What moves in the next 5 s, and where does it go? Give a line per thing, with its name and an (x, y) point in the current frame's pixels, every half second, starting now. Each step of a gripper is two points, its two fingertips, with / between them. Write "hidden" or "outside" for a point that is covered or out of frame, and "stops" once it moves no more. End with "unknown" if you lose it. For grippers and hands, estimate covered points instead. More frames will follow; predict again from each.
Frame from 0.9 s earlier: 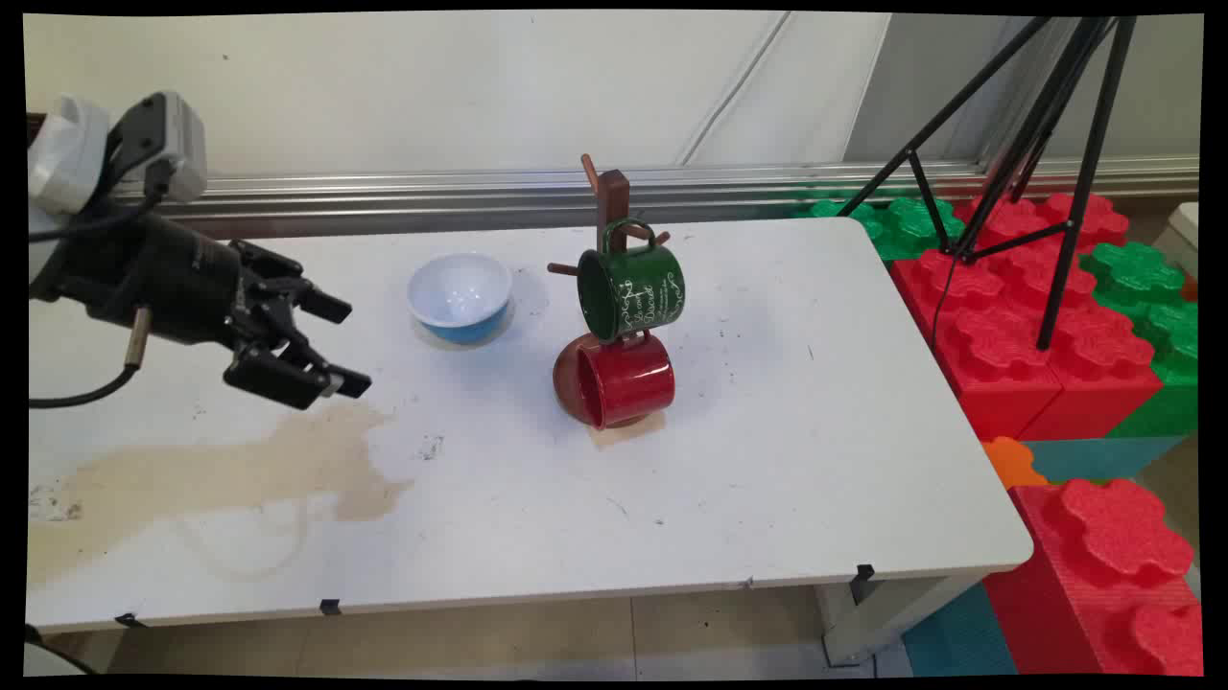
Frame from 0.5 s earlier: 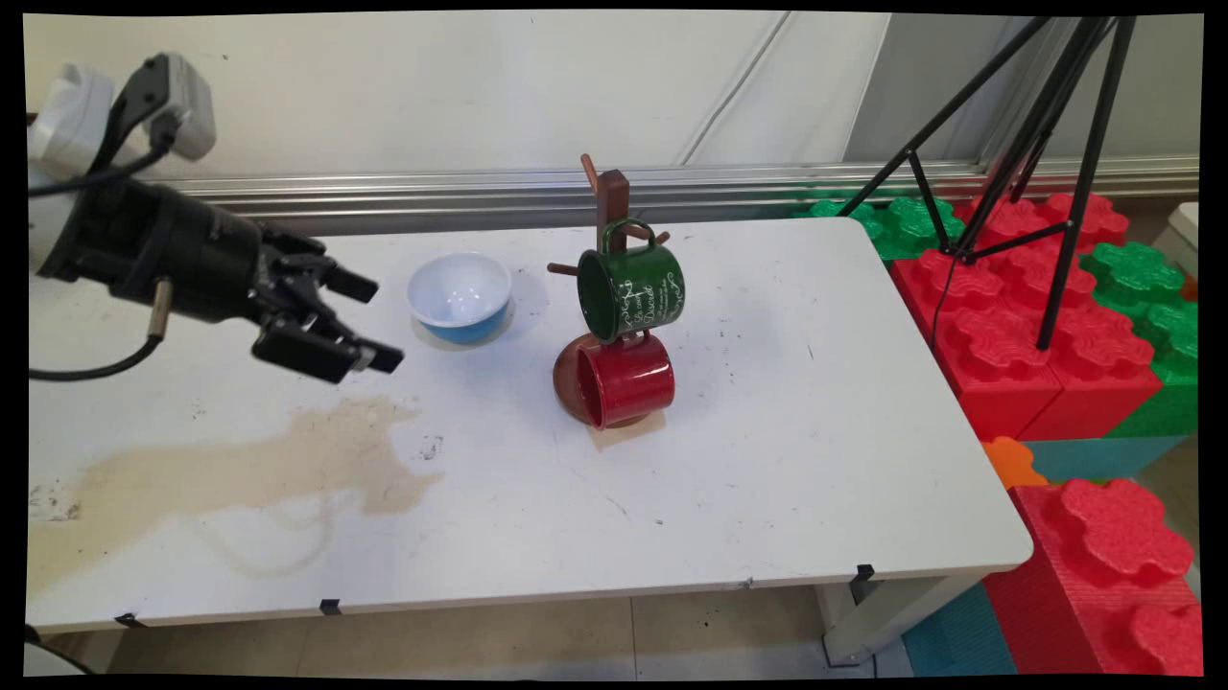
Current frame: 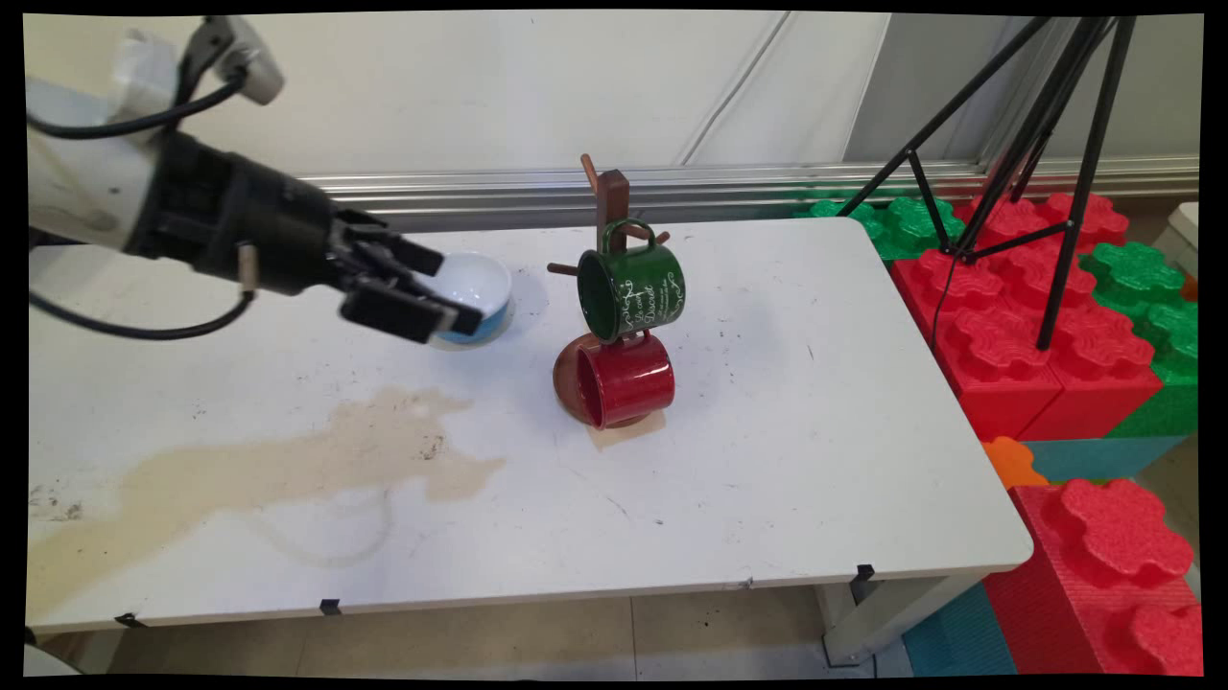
black robot gripper: (476, 322)/(439, 264) (554, 304)/(505, 253) (608, 312)/(566, 271) (645, 324)/(606, 285) (651, 322)/(620, 291) (650, 318)/(628, 295) (649, 313)/(636, 298) (648, 314)/(637, 300) (647, 315)/(637, 300) (654, 315)/(645, 300) (644, 329)/(635, 313)

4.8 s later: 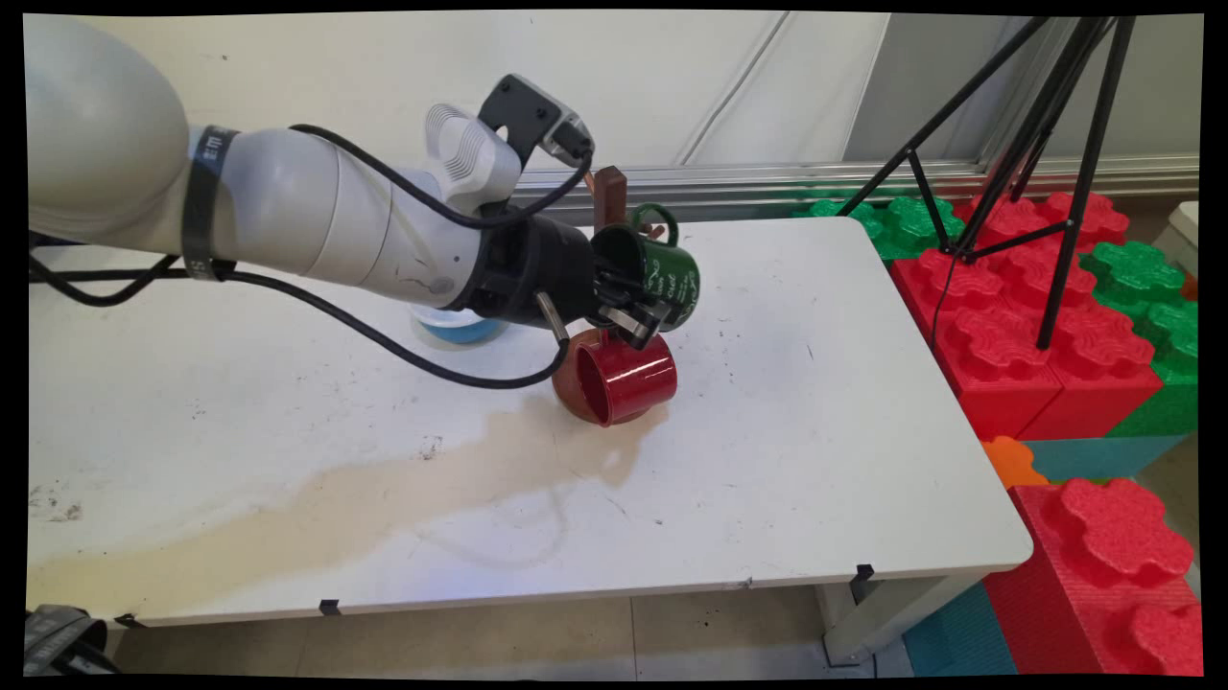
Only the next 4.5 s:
green mug with white lettering: (645, 274) (600, 308) (554, 342) (506, 375) (414, 394) (352, 415) (324, 438) (314, 449) stops
black robot gripper: (664, 314)/(654, 299) (614, 350)/(606, 334) (564, 386)/(557, 368) (511, 421)/(506, 402) (412, 440)/(409, 421) (345, 460)/(343, 441) (315, 481)/(315, 463) (305, 490)/(305, 473) stops

